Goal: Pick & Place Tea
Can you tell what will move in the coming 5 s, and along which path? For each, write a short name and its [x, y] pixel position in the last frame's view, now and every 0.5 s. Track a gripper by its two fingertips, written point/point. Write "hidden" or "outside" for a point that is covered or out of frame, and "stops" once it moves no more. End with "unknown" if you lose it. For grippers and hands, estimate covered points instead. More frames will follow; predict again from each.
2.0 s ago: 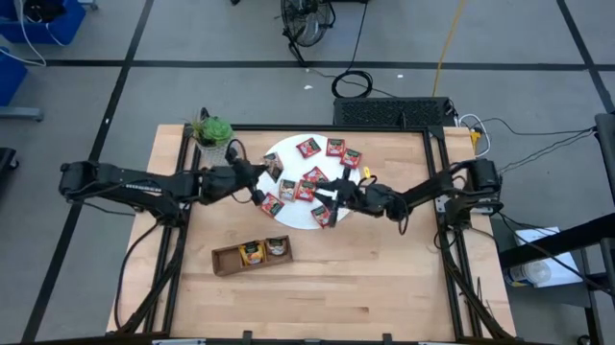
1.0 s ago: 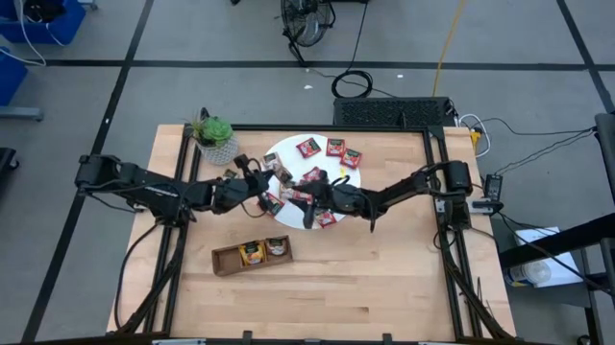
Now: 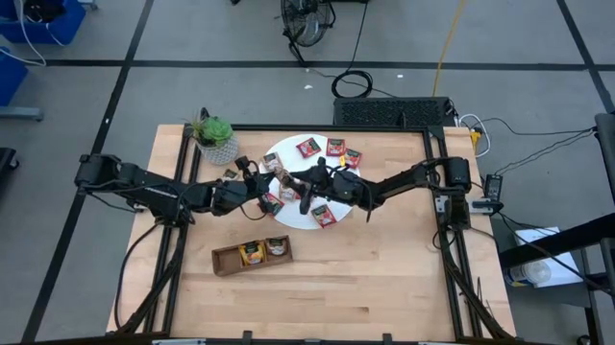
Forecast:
grey-brown tea packet: [284, 177] hidden hidden hidden hidden hidden hidden hidden [272, 228] [274, 241] [276, 248]
robot's left gripper: [278, 172]/[278, 172] [273, 177]/[275, 180] [279, 183]/[280, 187] [304, 215]/[303, 218] [313, 227]/[305, 240] [317, 221]/[311, 236] [315, 223]/[313, 231] [294, 206]/[294, 206] [260, 229]/[260, 229] [270, 250]/[270, 250] [277, 246]/[277, 246]
robot's right gripper: [285, 180]/[288, 174] [295, 186]/[295, 186] [325, 195]/[325, 195] [330, 227]/[330, 227] [322, 233]/[322, 233] [312, 233]/[312, 233] [312, 233]/[312, 233] [327, 226]/[327, 222] [326, 197]/[327, 194] [313, 189]/[315, 185] [293, 251]/[292, 242]

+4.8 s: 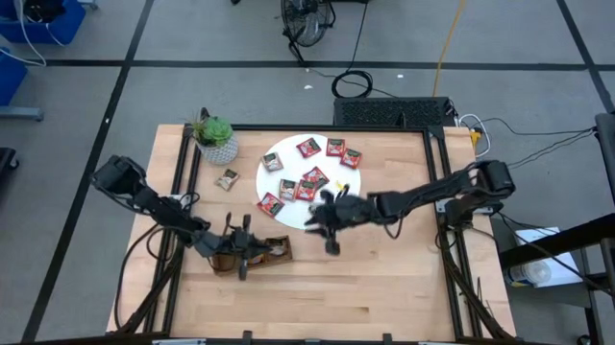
robot's left gripper: [276, 250]/[276, 250] [278, 246]/[278, 246] [278, 247]/[278, 247] [278, 246]/[278, 247] [274, 243]/[274, 247] [266, 235]/[266, 239] [268, 229]/[268, 232] [268, 230]/[268, 232] [268, 230]/[268, 232] [271, 244]/[271, 249] [277, 242]/[277, 248]
robot's right gripper: [303, 233]/[302, 228] [290, 253]/[289, 244] [286, 248]/[285, 243] [285, 247]/[285, 247] [289, 248]/[289, 248] [287, 246]/[287, 246] [284, 245]/[284, 245] [287, 247]/[286, 245] [281, 250]/[279, 241] [305, 231]/[305, 223] [313, 234]/[313, 225]

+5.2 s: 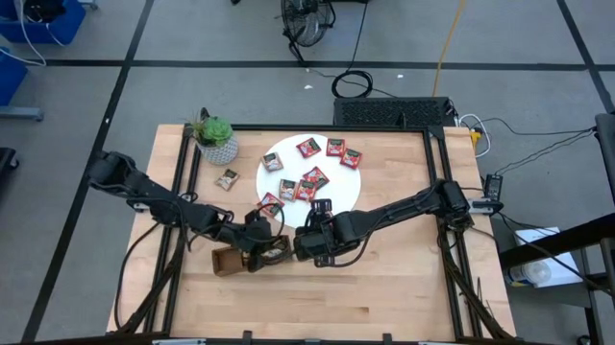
grey-brown tea packet: [277, 245] [279, 244] [282, 242] [284, 241] [285, 241] [286, 242] [286, 237] [286, 237] [286, 236] hidden hidden
wooden tea box: [252, 255] [255, 254] [258, 253] [260, 252] [261, 252] [262, 252] stops
robot's left gripper: [277, 244]/[278, 249] [277, 248]/[277, 248] [277, 246]/[277, 246] [266, 237]/[266, 237] [279, 250]/[279, 250] [285, 245]/[285, 245] [283, 240]/[284, 245] [275, 227]/[278, 237] [295, 261]/[295, 261] [297, 249]/[297, 249] [293, 242]/[293, 242]
robot's right gripper: [313, 234]/[313, 226] [312, 234]/[311, 226] [311, 234]/[311, 226] [310, 218]/[312, 210] [312, 211]/[314, 204] [316, 209]/[319, 202] [320, 213]/[323, 205] [328, 213]/[330, 206] [337, 195]/[342, 189] [335, 199]/[339, 193] [335, 202]/[339, 195]

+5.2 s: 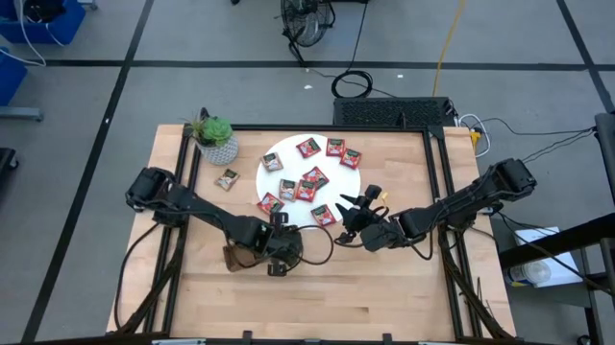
wooden tea box: [262, 247] [264, 251] [261, 246] [256, 245] [252, 246] [250, 248] stops
robot's left gripper: [293, 245]/[293, 245] [292, 255]/[292, 255] [286, 241]/[286, 241] [282, 238]/[282, 238] [279, 233]/[279, 233] [275, 247]/[275, 247] [281, 244]/[280, 246] [248, 186]/[252, 191] [226, 178]/[238, 186] [212, 180]/[225, 188] [216, 185]/[224, 192]
robot's right gripper: [335, 202]/[339, 195] [335, 202]/[339, 195] [335, 202]/[339, 195] [335, 201]/[339, 195] [335, 201]/[339, 195] [335, 201]/[339, 195] [335, 200]/[339, 193] [337, 192]/[341, 186] [331, 185]/[334, 178] stops

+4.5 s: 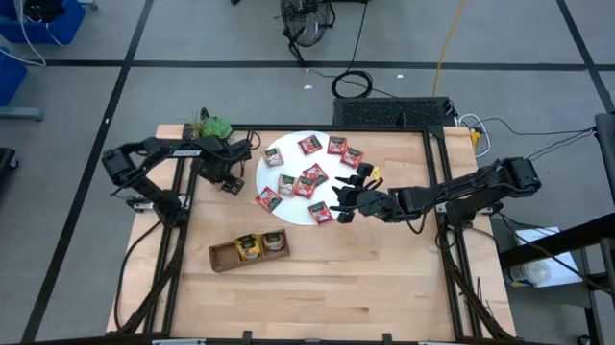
grey-brown tea packet: hidden hidden [266, 161] [282, 178] [295, 181] [297, 180] [295, 180] [304, 192] [312, 209] [313, 220] [313, 222]
robot's left gripper: [212, 180]/[225, 188] [216, 185]/[224, 192] [223, 185]/[224, 186] [276, 183]/[276, 184] [297, 184]/[297, 184] [296, 181]/[296, 181] [294, 183]/[295, 184] [295, 190]/[296, 194] [298, 216]/[298, 220] [305, 213]/[304, 220] [314, 210]/[311, 225]
robot's right gripper: [331, 184]/[334, 177] [329, 188]/[332, 181] [329, 188]/[332, 181] [321, 194]/[323, 187] [322, 193]/[324, 186] [302, 191]/[304, 182] [295, 187]/[297, 180] [300, 184]/[300, 184] [316, 213]/[316, 213] [316, 222]/[316, 222] [315, 223]/[315, 223]

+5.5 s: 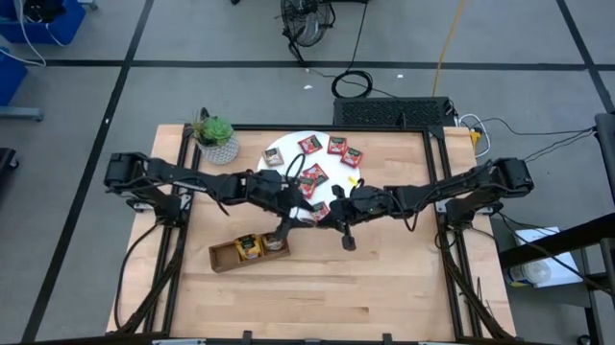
grey-brown tea packet: [313, 223] [313, 224] [312, 225] [311, 225] [310, 225] [311, 225] [305, 229] [274, 235] [275, 239] [276, 243] [273, 243]
robot's left gripper: [317, 212]/[314, 227] [317, 216]/[314, 227] [313, 229]/[313, 229] [309, 210]/[309, 215] [312, 215]/[310, 230] [316, 218]/[315, 225] [303, 230]/[303, 230] [272, 237]/[272, 237] [278, 241]/[278, 241] [278, 241]/[278, 244] [277, 240]/[277, 251]

